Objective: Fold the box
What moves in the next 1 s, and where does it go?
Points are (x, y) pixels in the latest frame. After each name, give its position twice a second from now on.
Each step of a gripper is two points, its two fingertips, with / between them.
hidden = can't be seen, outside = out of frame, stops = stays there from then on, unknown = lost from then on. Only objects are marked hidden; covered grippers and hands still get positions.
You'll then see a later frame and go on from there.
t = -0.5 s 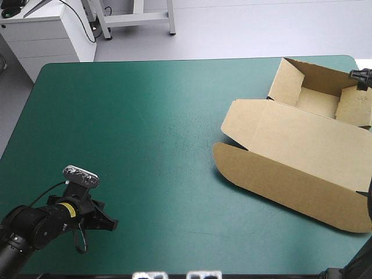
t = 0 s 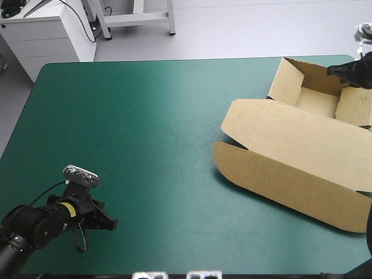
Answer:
left gripper: (116, 224)/(103, 206) (114, 223)/(102, 203) (109, 231)/(98, 209)
right gripper: (328, 71)/(341, 80) (295, 146)/(305, 129) (284, 217)/(293, 184)

